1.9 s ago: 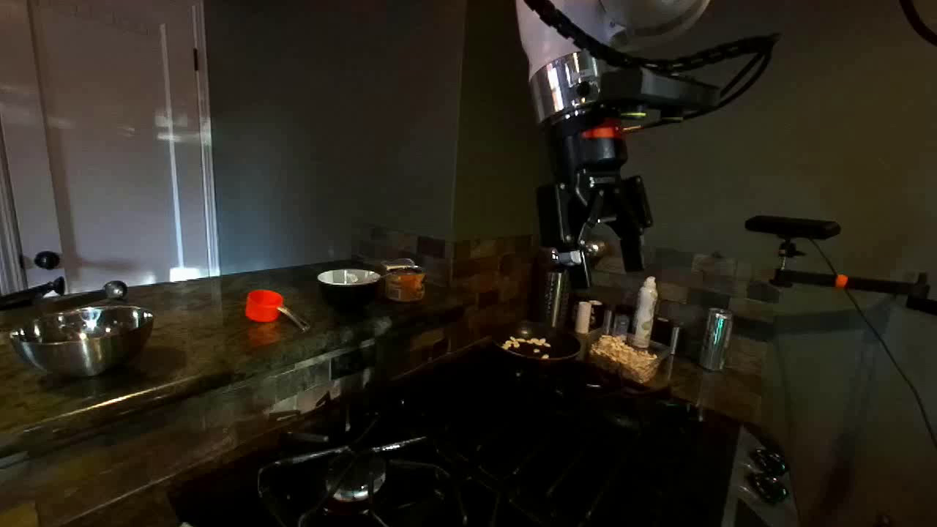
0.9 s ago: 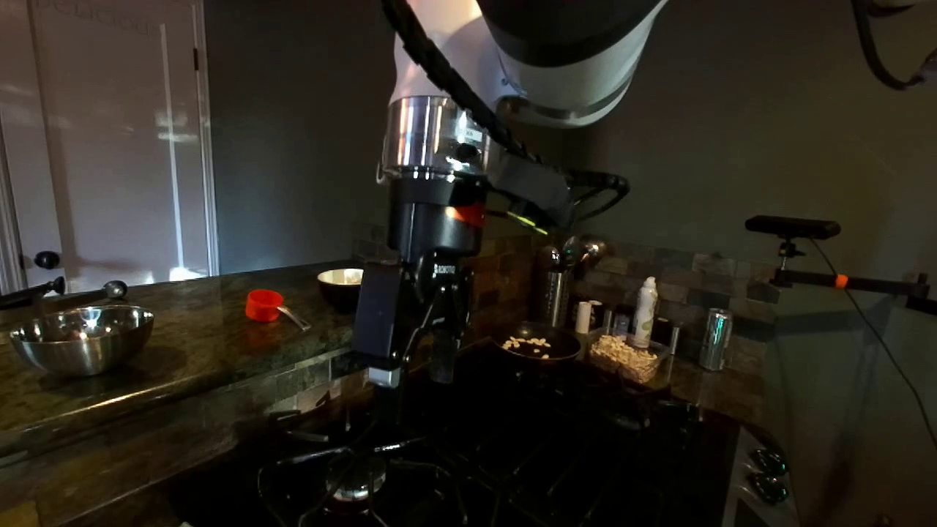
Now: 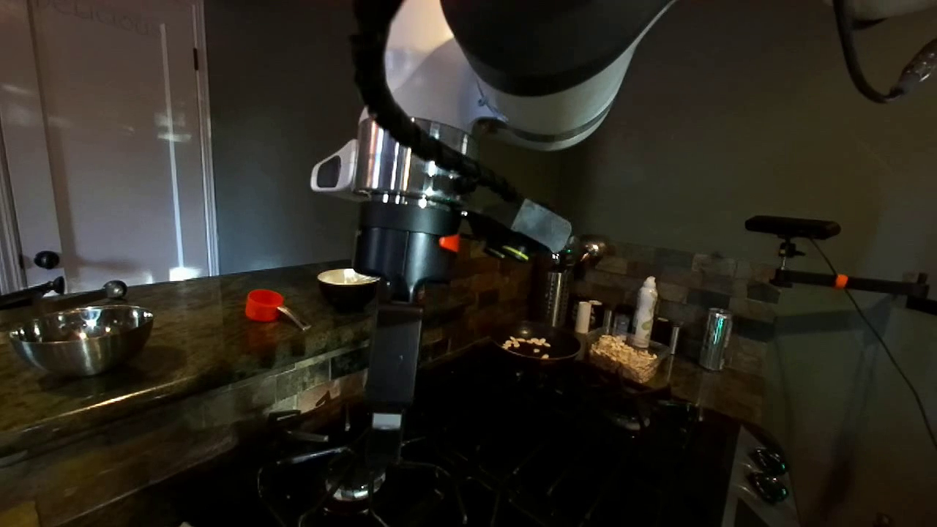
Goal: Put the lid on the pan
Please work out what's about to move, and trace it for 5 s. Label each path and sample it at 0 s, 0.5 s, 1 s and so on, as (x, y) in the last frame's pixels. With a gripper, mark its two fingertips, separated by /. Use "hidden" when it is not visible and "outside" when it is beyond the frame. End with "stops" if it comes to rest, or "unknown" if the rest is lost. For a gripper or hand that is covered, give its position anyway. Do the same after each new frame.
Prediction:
gripper: (391, 402)/(386, 456) (286, 482)/outside (219, 518)/outside outside outside outside outside outside outside outside outside

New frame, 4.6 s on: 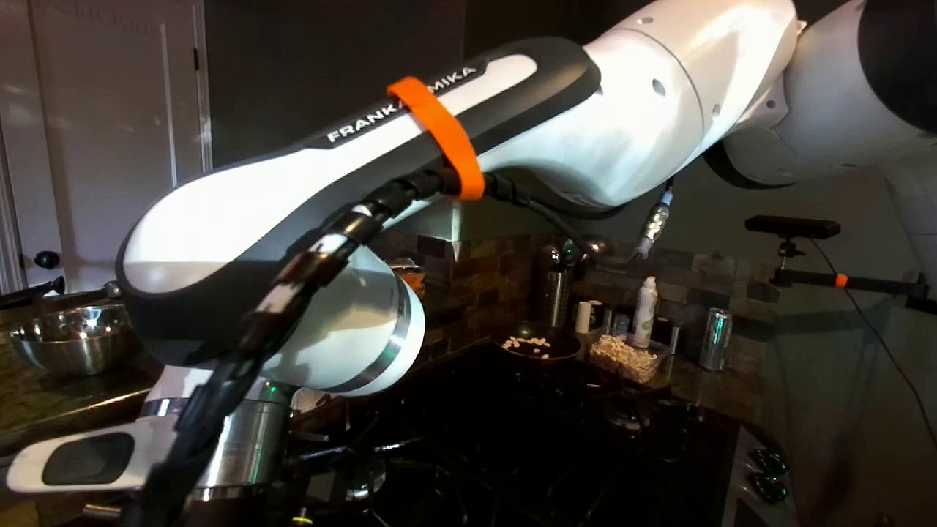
glass lid: hidden hidden hidden hidden hidden hidden hidden (232, 522) (324, 503) (397, 434) (470, 365)
gripper: outside outside outside outside outside outside outside (204, 506)/outside (303, 487)/(314, 526) (342, 410)/(343, 437) (461, 320)/(458, 331)

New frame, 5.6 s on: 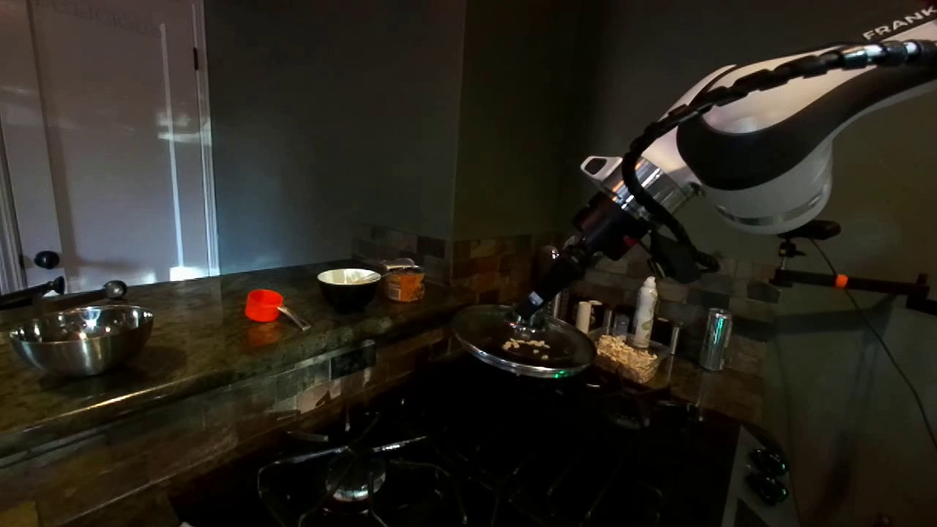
glass lid: (524, 341) (536, 332) (540, 319) (543, 307) (546, 299) (546, 323) (537, 325) (538, 327) (539, 331) stops
gripper: (527, 310)/(521, 317) (539, 305)/(529, 310) (550, 258)/(534, 256) (548, 264)/(531, 261) (552, 280)/(535, 280) (556, 304)/(539, 306) (539, 306)/(521, 305) (546, 309)/(528, 307) (549, 311)/(532, 310) (547, 317)/(529, 317) (542, 317)/(525, 317)

